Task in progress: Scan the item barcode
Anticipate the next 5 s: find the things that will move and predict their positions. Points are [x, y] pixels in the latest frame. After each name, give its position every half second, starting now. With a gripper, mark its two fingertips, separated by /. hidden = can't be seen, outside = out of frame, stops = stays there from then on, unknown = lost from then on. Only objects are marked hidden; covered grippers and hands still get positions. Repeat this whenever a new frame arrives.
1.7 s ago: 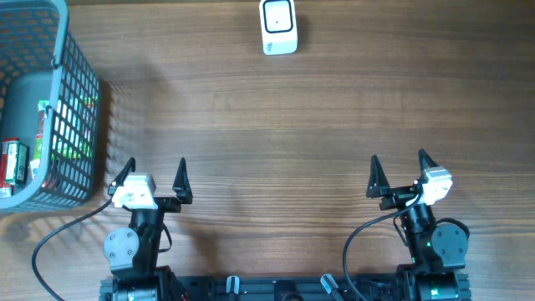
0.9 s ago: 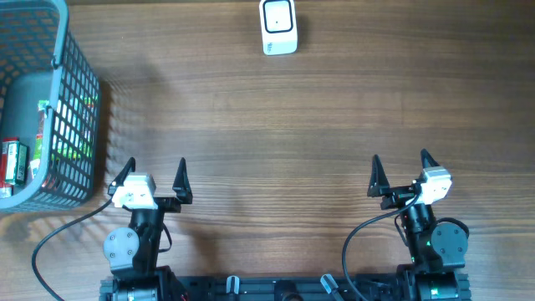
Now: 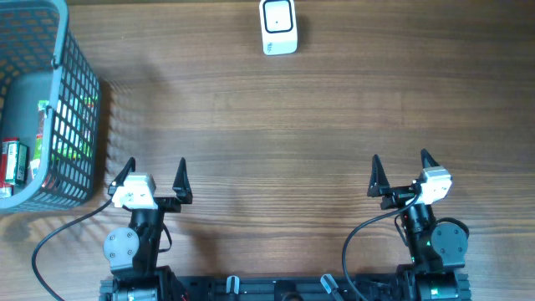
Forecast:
robot's left gripper: [136, 158]/[181, 159] [136, 158]/[181, 159] [132, 159]/[178, 159] [137, 158]/[182, 159] [151, 167]/[190, 167] [128, 144]/[177, 145] [120, 79]/[166, 71] outside/[5, 36] outside outside/[41, 105] [36, 130]/[71, 116]

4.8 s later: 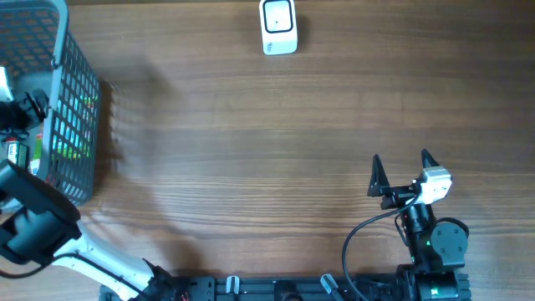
green snack bag: [64, 135] [64, 135] [64, 135] [64, 135] [64, 134] [64, 134] [59, 120] [52, 98] [45, 76] [138, 94] [232, 137]
light teal packet: [69, 125] [69, 125] [69, 125] [69, 125] [67, 125] [64, 125] [54, 114] [39, 94] [23, 75] [104, 81] [222, 115]
robot's left gripper: [19, 125]/[57, 109] [43, 128]/[77, 118] [35, 117]/[71, 110] [43, 122]/[78, 115] [48, 124]/[82, 118] [49, 126]/[80, 120] [60, 123]/[66, 122] [20, 87]/[23, 86] outside [122, 80]/[125, 78] [230, 116]/[233, 115]

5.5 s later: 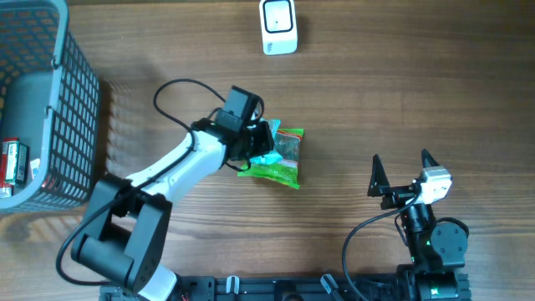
light teal packet: [265, 143] [262, 148] [267, 142] [267, 146] [267, 149] [267, 152] [268, 153] [268, 153] [269, 154] stops
robot's left gripper: [268, 144]/[271, 143] [253, 147]/[288, 142] [260, 151]/[275, 149] [265, 144]/[266, 144] [267, 158]/[270, 158] [265, 124]/[266, 123] [268, 145]/[268, 145] [263, 130]/[263, 130] [273, 149]/[273, 149] [282, 146]/[282, 146] [288, 167]/[288, 167]

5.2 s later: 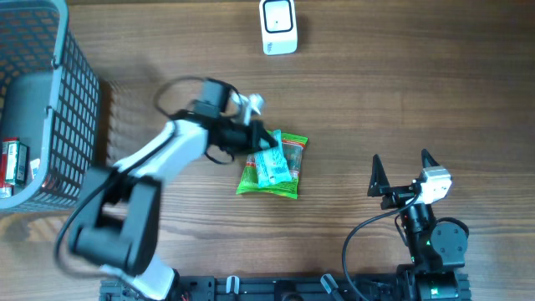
robot's left gripper: [277, 144]/[277, 144] [269, 144]/[269, 144] [215, 57]/[229, 56] outside/[17, 46] [30, 157]/[56, 123] [40, 173]/[67, 141] [47, 178]/[74, 147] [54, 169]/[66, 154] outside [155, 86]/[177, 82] [173, 123]/[187, 121]

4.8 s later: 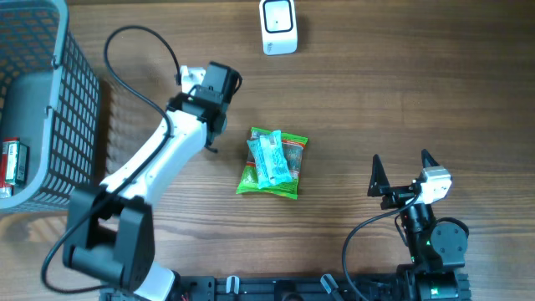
small red and white tissue pack: hidden hidden hidden [172, 143] [172, 143] [173, 143] [175, 144] [176, 144] [178, 144] [203, 142] [210, 141]
robot's left gripper: [182, 115]/[195, 114] [173, 128]/[186, 127] [170, 135]/[190, 133] [162, 128]/[195, 123] [148, 133]/[160, 130] [166, 136]/[175, 135] [190, 137]/[198, 135] [166, 126]/[176, 123] [151, 148]/[161, 145] [187, 145]/[195, 143] [177, 135]/[190, 130]

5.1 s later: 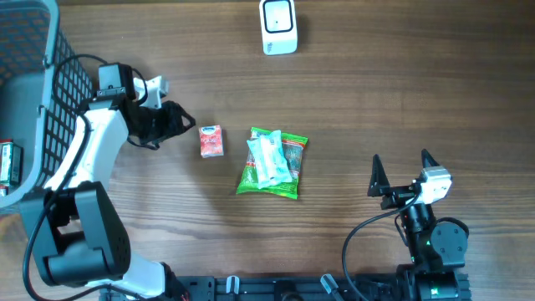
small red and white tissue pack: [211, 141] [211, 141] [211, 141] [213, 141] [213, 141] [212, 142] hidden [191, 174] stops
robot's left gripper: [182, 128]/[195, 123] [194, 146]/[204, 142] [199, 143]/[205, 141] [204, 143]/[209, 141] [203, 144]/[208, 143] [206, 144]/[206, 144] [171, 112]/[171, 112] [188, 125]/[199, 128] [198, 158]/[212, 161] [186, 166]/[218, 170] [189, 166]/[220, 165]

